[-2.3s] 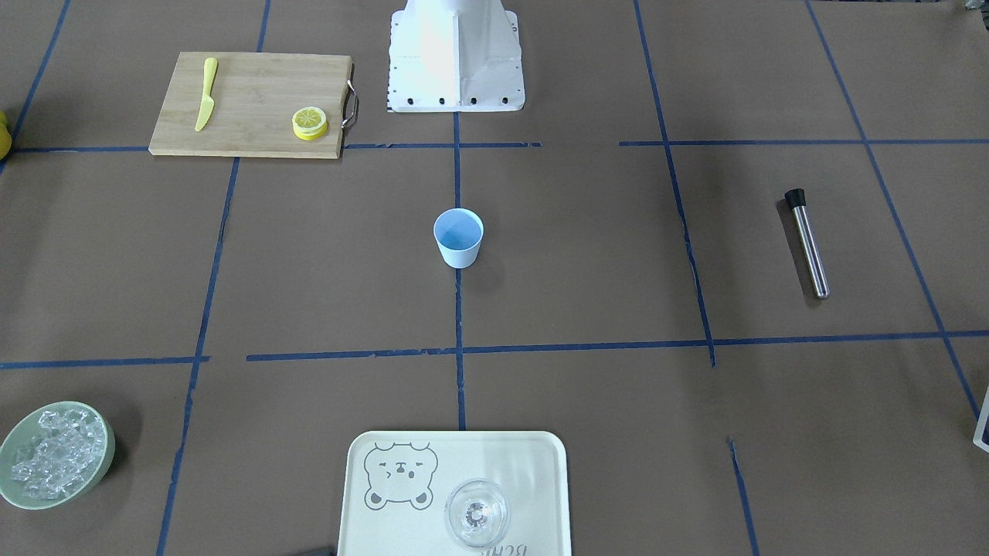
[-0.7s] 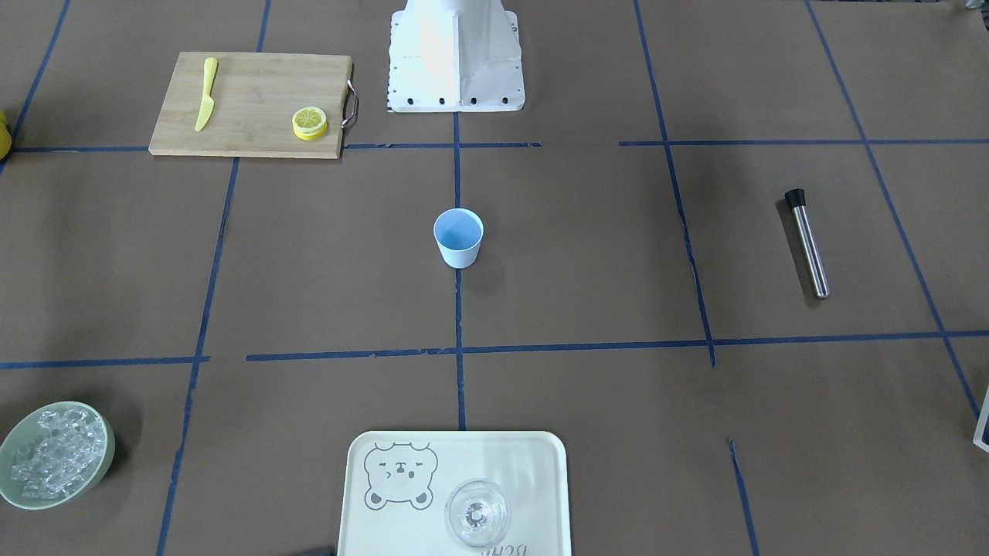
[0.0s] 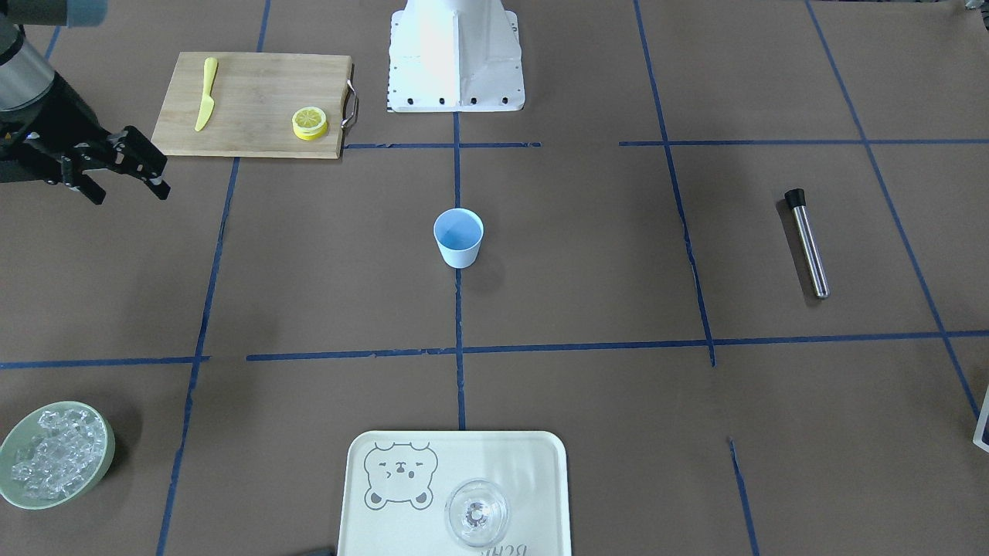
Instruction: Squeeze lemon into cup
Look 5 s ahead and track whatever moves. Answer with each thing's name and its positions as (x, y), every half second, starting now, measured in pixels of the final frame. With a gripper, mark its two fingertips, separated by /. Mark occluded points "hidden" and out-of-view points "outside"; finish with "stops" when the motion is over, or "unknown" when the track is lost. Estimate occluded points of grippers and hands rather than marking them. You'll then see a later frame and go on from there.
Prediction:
robot's left gripper: outside outside outside outside/(977, 220) outside/(955, 222) stops
robot's right gripper: (164, 196)/(103, 200) (266, 155)/(211, 157) (312, 127)/(262, 128) (328, 122)/(281, 122) (329, 123)/(282, 123) (334, 123)/(287, 123) (335, 125)/(289, 124) (332, 126)/(287, 126) (326, 130)/(295, 129) (322, 131)/(293, 130) (317, 124)/(297, 124)

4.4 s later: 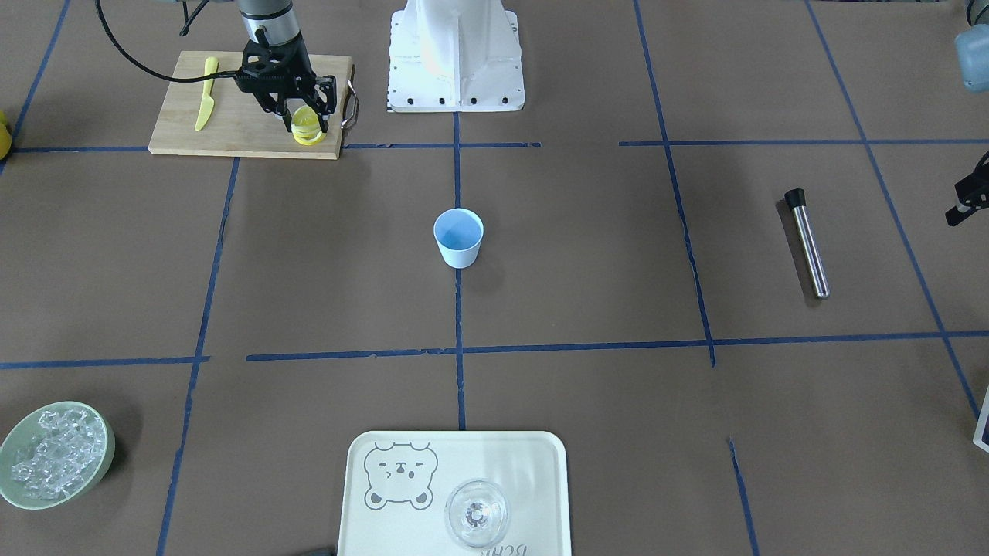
yellow lemon slice: (306, 117) (302, 111) (298, 104) (294, 104) (316, 114) (357, 130) (392, 151) (422, 176) (448, 203) (465, 230) (461, 236)
yellow lemon slice: (309, 128) (319, 129) (329, 130) stops
robot's left gripper: outside/(953, 221) outside/(953, 220) outside/(953, 220) outside/(953, 221) outside/(953, 221) outside/(940, 225) (920, 251)/(863, 241) (893, 262)/(839, 254) (898, 265)/(842, 259) (890, 270)/(836, 263) (890, 270)/(836, 263)
robot's right gripper: (323, 131)/(293, 131) (318, 126)/(296, 126) (313, 119)/(299, 119) (312, 120)/(293, 120) (323, 129)/(301, 128) (375, 148)/(349, 146) (415, 159)/(386, 157) (445, 182)/(416, 180) (470, 224)/(440, 221) (484, 239)/(454, 237) (477, 230)/(446, 227)

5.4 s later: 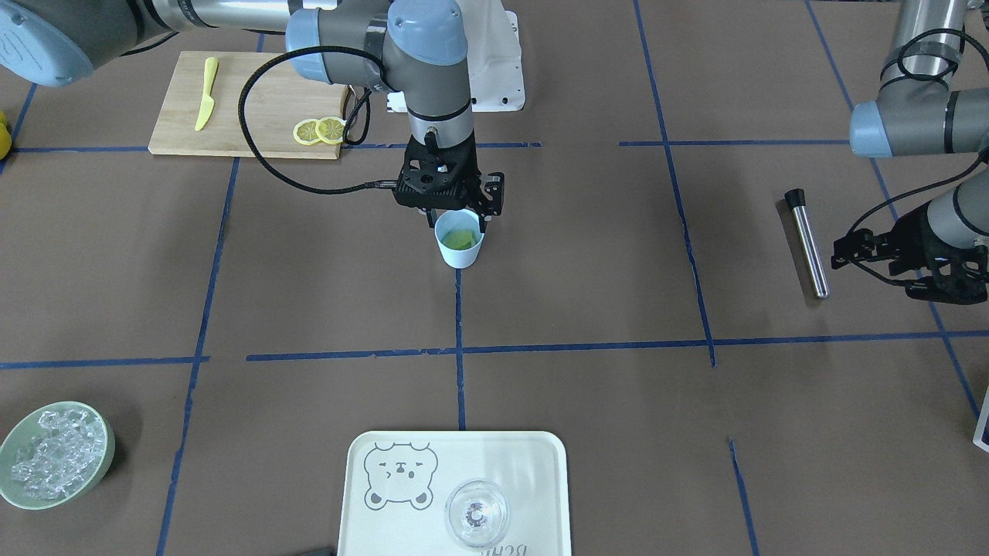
steel muddler with black tip: (807, 242) (807, 242) (807, 242) (807, 242) (807, 242) (809, 242) (810, 243) (820, 255) (807, 258) (743, 240) (679, 222)
robot's left gripper: (890, 270)/(835, 263) (889, 271)/(835, 264) (856, 270)/(805, 265) (850, 272)/(799, 268) (846, 271)/(796, 268) (842, 271)/(794, 267) (822, 271)/(804, 269) (827, 274)/(811, 273) (844, 299)/(824, 297) (769, 304)/(747, 303) (701, 245)/(678, 243)
robot's right gripper: (477, 230)/(439, 226) (481, 227)/(425, 221) (432, 235)/(373, 229) (330, 244)/(264, 242) (278, 252)/(208, 254) (267, 254)/(197, 255) (264, 254)/(194, 255) (240, 259)/(167, 261) (171, 269)/(94, 273) (89, 263)/(10, 269) (7, 241)/outside

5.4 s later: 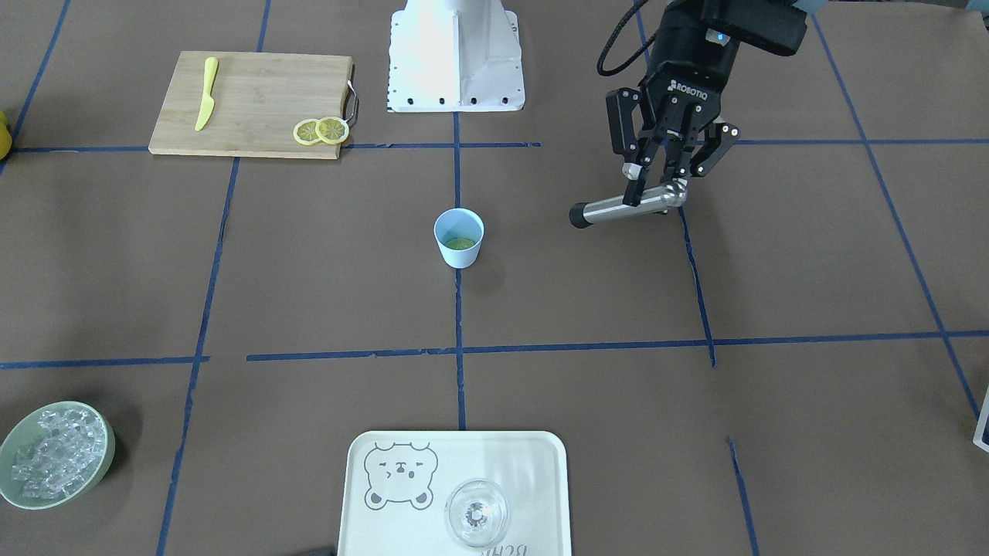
steel muddler with black tip: (627, 207) (587, 191) (542, 181) (494, 175) (459, 175) (455, 185) (456, 196) (458, 206) (458, 212) (457, 212) (453, 199)
robot's left gripper: (657, 216)/(633, 209) (608, 198)/(584, 184) (560, 178)/(536, 164) (508, 176)/(485, 165) (462, 171)/(442, 161) (462, 181)/(442, 172) (462, 190)/(444, 181) (465, 205)/(447, 196) stops

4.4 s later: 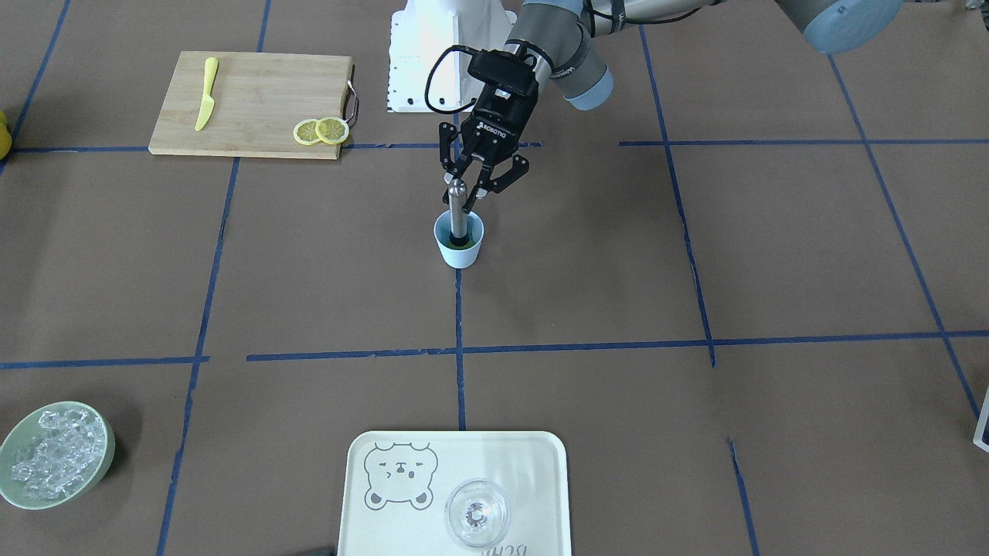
steel muddler with black tip: (457, 215) (454, 202) (451, 189) (471, 177) (500, 165) (522, 152) (535, 136) (555, 126) (611, 144) (667, 161) (709, 180)
robot's left gripper: (463, 212)/(446, 204) (463, 213)/(446, 205) (457, 191)/(440, 183) (452, 152)/(433, 142) (488, 146)/(467, 136) (542, 146)/(522, 135) (532, 116)/(514, 104) (556, 132)/(538, 119) (613, 178)/(595, 170) (674, 182)/(655, 179) (734, 215)/(717, 215)

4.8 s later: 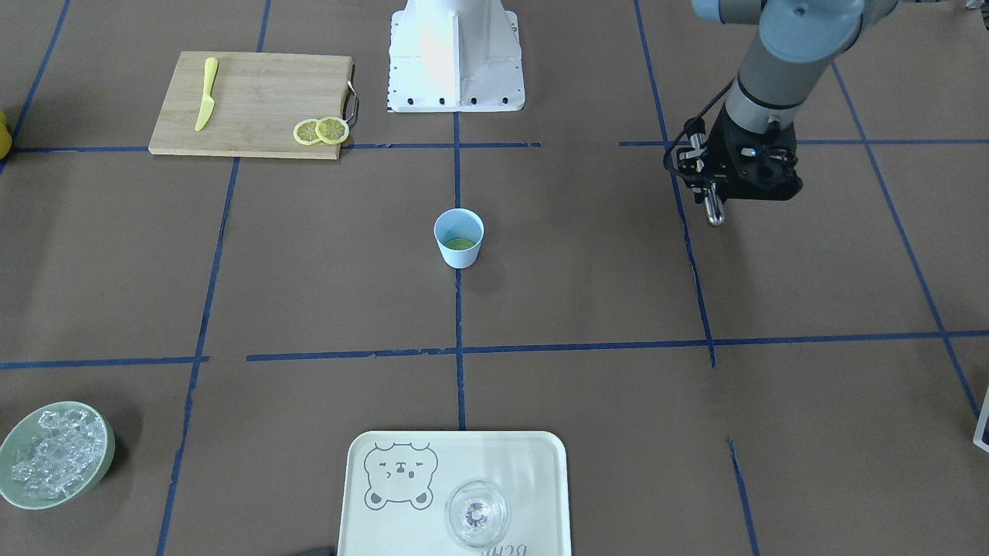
steel muddler with black tip: (705, 173) (717, 194) (730, 214) (740, 232) (737, 237) stops
robot's left gripper: (716, 200)/(698, 199) (754, 234)/(736, 236) (761, 243)/(744, 246) (757, 260)/(740, 262) (756, 265)/(739, 266) (766, 262)/(734, 266) (779, 259)/(724, 265) (834, 271)/(771, 270) outside/(935, 262) outside outside

